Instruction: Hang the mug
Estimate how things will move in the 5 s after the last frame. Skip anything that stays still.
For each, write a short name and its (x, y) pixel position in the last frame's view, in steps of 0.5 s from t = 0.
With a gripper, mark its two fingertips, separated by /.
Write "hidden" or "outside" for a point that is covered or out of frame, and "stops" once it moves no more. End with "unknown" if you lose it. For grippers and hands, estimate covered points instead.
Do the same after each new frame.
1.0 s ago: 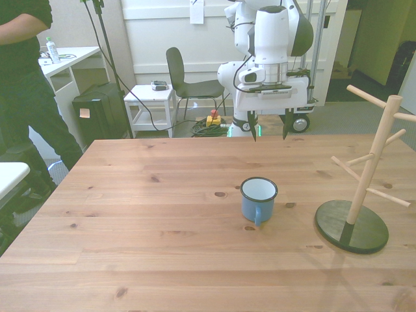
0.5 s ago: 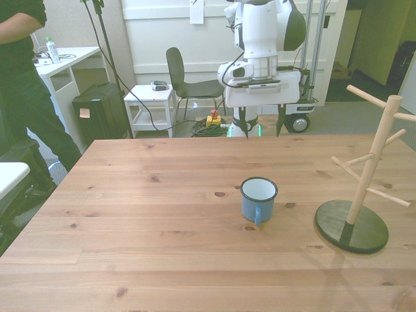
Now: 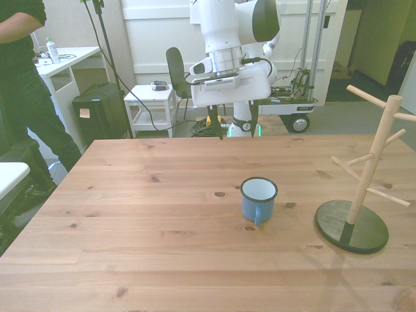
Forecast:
blue enamel mug: (259, 201) (259, 201) (259, 201) (259, 201) (259, 201) (259, 201) (259, 200) (258, 198) (257, 196) (252, 185) (257, 173)
robot gripper: (222, 140)/(252, 137) (212, 149)/(243, 148) (213, 164)/(245, 164) (227, 181)/(259, 181) (227, 192)/(259, 194) (229, 194)/(261, 195) (230, 196)/(257, 197) (235, 196)/(250, 197) (240, 196)/(243, 196) (234, 186)/(237, 186) (238, 175)/(242, 174)

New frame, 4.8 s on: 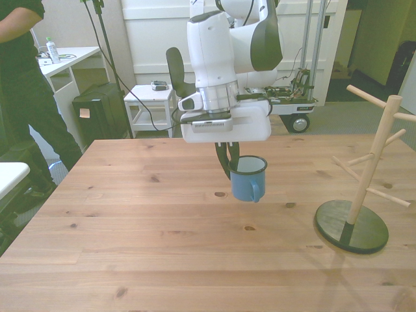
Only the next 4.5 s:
blue enamel mug: (248, 179) (269, 165) (290, 152) (293, 143) (304, 146) (330, 153) (338, 156) (335, 161) (339, 167) (343, 172)
robot gripper: (231, 180)/(234, 179) (250, 167)/(253, 166) (269, 155)/(273, 153) (271, 145)/(276, 145) (280, 150)/(285, 149) (306, 155)/(310, 155) (313, 159)/(318, 159) (309, 164)/(314, 164) (300, 162)/(317, 163) (290, 160)/(320, 161)

